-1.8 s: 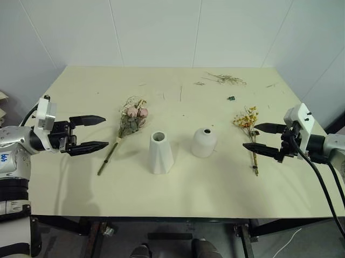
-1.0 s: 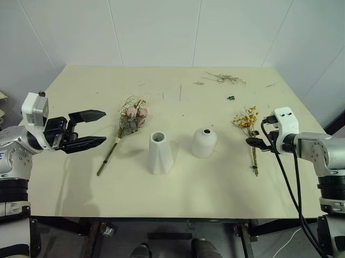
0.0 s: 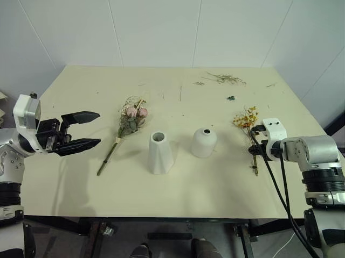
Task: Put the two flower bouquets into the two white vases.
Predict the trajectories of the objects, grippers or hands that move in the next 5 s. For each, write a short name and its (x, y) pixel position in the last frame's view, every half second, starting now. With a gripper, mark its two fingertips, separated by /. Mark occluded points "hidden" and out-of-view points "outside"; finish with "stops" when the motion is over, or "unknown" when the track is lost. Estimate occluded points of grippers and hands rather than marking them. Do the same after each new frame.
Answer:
yellow dried flower bouquet: (249, 133) (246, 98) (227, 65) (202, 49) (199, 55) (196, 60) (199, 66) (203, 67) (205, 66) (203, 72) (201, 83)
left gripper: (100, 115)/(101, 140) (102, 110)/(103, 135) (105, 107)/(106, 130) (105, 108)/(107, 130) (106, 109)/(107, 132) (106, 111)/(107, 134) (101, 109)/(102, 132) stops
right gripper: (261, 145)/(249, 149) (254, 121)/(251, 122) (234, 97)/(231, 99) (210, 87)/(207, 89) (207, 93)/(204, 95) (205, 99)/(201, 101) (204, 103)/(201, 105) (206, 104)/(203, 106) (208, 103)/(205, 105) (207, 107)/(204, 108) (210, 110)/(201, 115)

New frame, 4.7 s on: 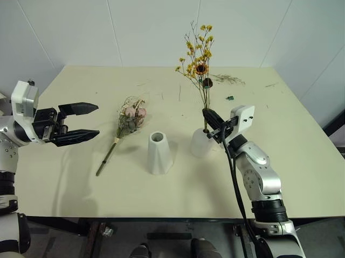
yellow dried flower bouquet: (202, 75) (200, 87) (198, 99) (198, 99) (202, 99) stops
pink rose bouquet: (126, 127) (126, 127) (126, 127) (126, 127) (129, 127) (130, 126) (130, 126) (130, 123) (115, 57) (97, 27) (103, 24)
left gripper: (99, 107)/(100, 132) (99, 107)/(101, 132) (100, 108)/(101, 132) (97, 106)/(104, 127) (96, 117)/(112, 130) (102, 138)/(121, 144) (110, 143)/(129, 148) (119, 138)/(126, 141) (118, 85)/(122, 87) (116, 56)/(119, 56) (127, 50)/(130, 49)
right gripper: (206, 109)/(203, 110) (212, 111)/(201, 118) (219, 113)/(199, 125) (224, 129)/(215, 151) (234, 134)/(234, 162) (238, 137)/(241, 166) (239, 138)/(242, 167) (239, 137)/(243, 166) (244, 125)/(246, 155) (245, 122)/(247, 152) (243, 125)/(244, 155)

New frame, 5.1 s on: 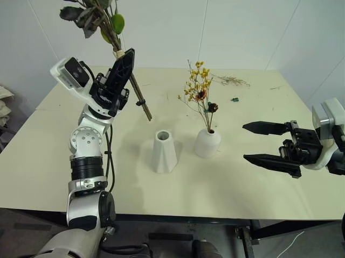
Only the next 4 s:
pink rose bouquet: (106, 24) (130, 30) (148, 38) (158, 51) (167, 62) (183, 74) (177, 83) (165, 90) (160, 92)
left gripper: (130, 49)/(133, 49) (151, 64)/(155, 64) (163, 78)/(166, 78) (167, 93)/(170, 94) (170, 101)/(173, 105) (170, 101)/(171, 117) (163, 105)/(164, 126) (141, 107)/(144, 129) (103, 106)/(107, 128)
right gripper: (242, 126)/(243, 156) (242, 126)/(242, 156) (243, 126)/(243, 155) (247, 124)/(247, 154) (248, 122)/(248, 152) (248, 121)/(248, 150) (249, 121)/(248, 150) (251, 125)/(250, 153) (263, 124)/(261, 150)

